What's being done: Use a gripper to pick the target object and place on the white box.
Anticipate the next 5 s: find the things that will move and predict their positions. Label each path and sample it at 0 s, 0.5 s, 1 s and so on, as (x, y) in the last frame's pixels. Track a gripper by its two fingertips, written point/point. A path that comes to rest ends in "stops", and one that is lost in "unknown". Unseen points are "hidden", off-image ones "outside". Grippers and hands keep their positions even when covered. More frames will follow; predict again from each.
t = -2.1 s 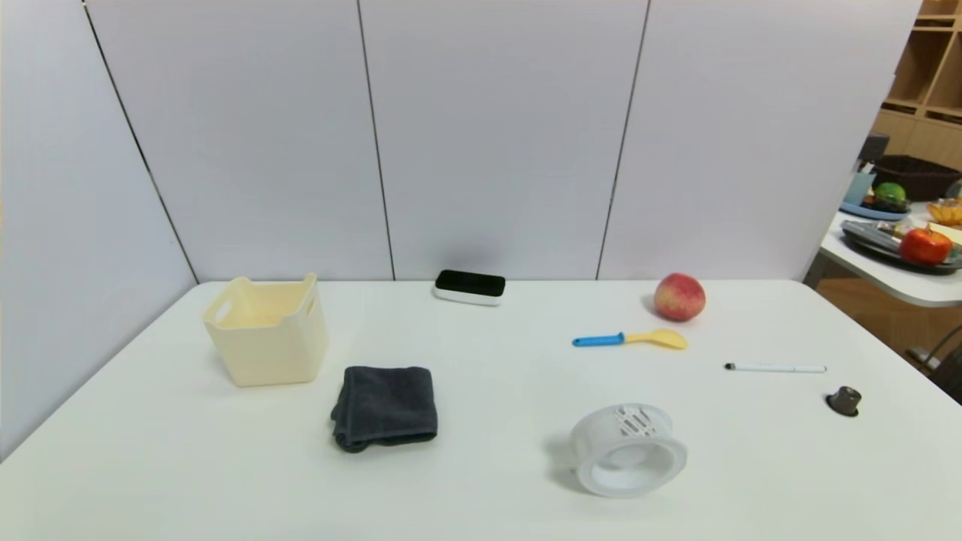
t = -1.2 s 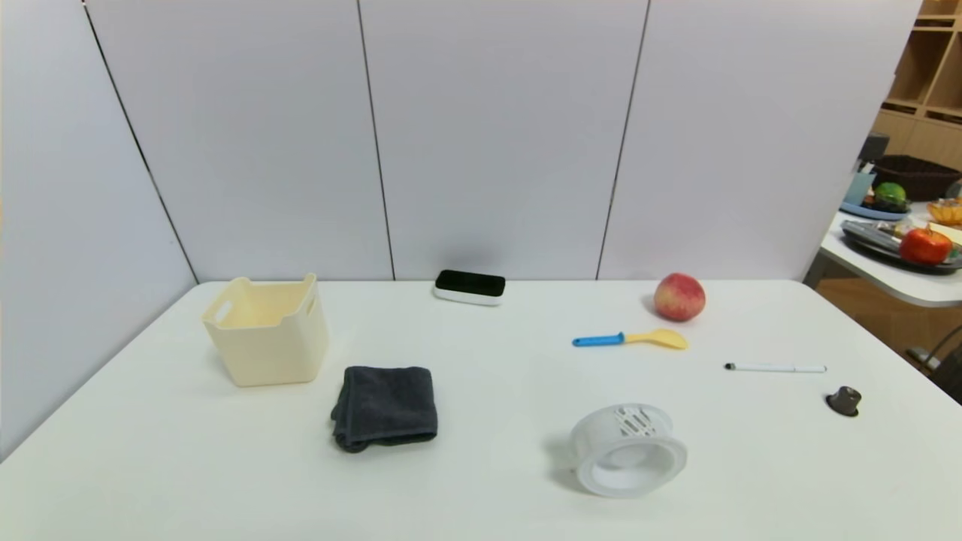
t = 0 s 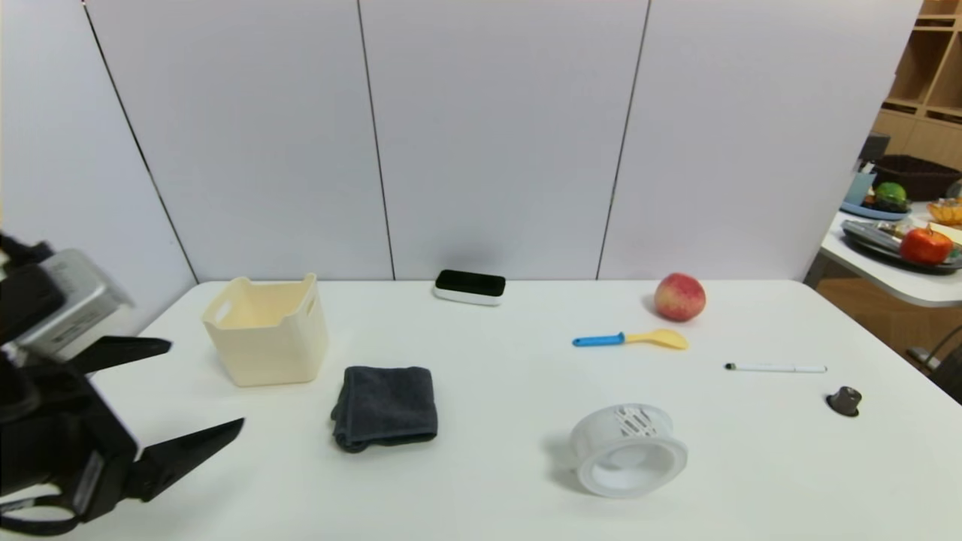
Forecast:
white plastic ring: (628, 449) (628, 449) (628, 449) (628, 449) (628, 449) (628, 450) (628, 450) (603, 426) (527, 374) (415, 320) (303, 266)
robot's left gripper: (182, 344)/(251, 419) (408, 338)/(444, 427) (538, 367)/(567, 470) (598, 375)/(629, 478) (608, 391)/(638, 486) (614, 402)/(642, 493) (622, 426)/(633, 460) (615, 417)/(625, 446) (496, 333)/(504, 354) (346, 243)/(358, 258) (263, 228)/(278, 241)

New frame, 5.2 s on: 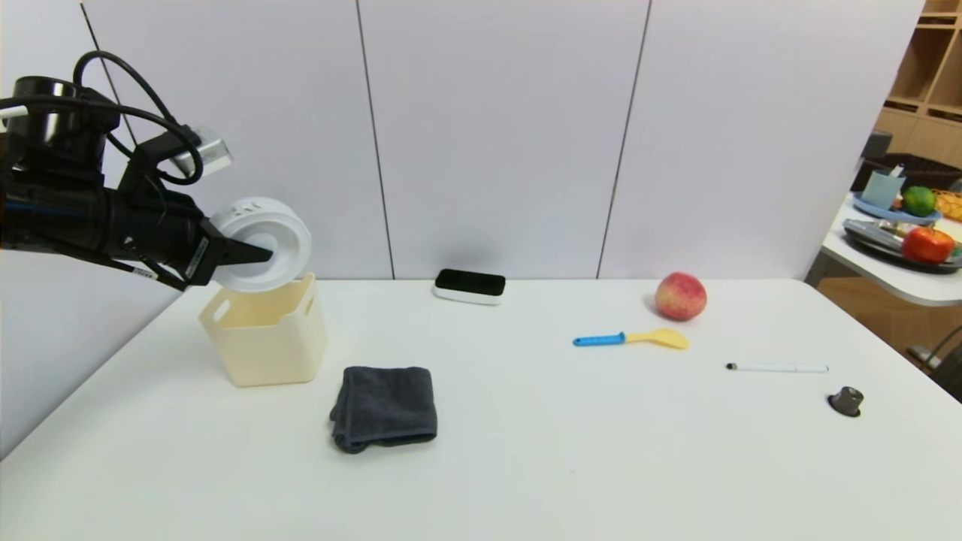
white plastic ring: (258, 245) (257, 267) (258, 279) (264, 313) stops
robot's left gripper: (252, 239)/(266, 252) (250, 263)/(264, 275) (253, 276)/(266, 287) (252, 274)/(272, 293) (241, 259)/(272, 289) (208, 234)/(249, 281) (92, 291)/(162, 357) (5, 425)/(94, 509) (17, 515)/outside outside outside

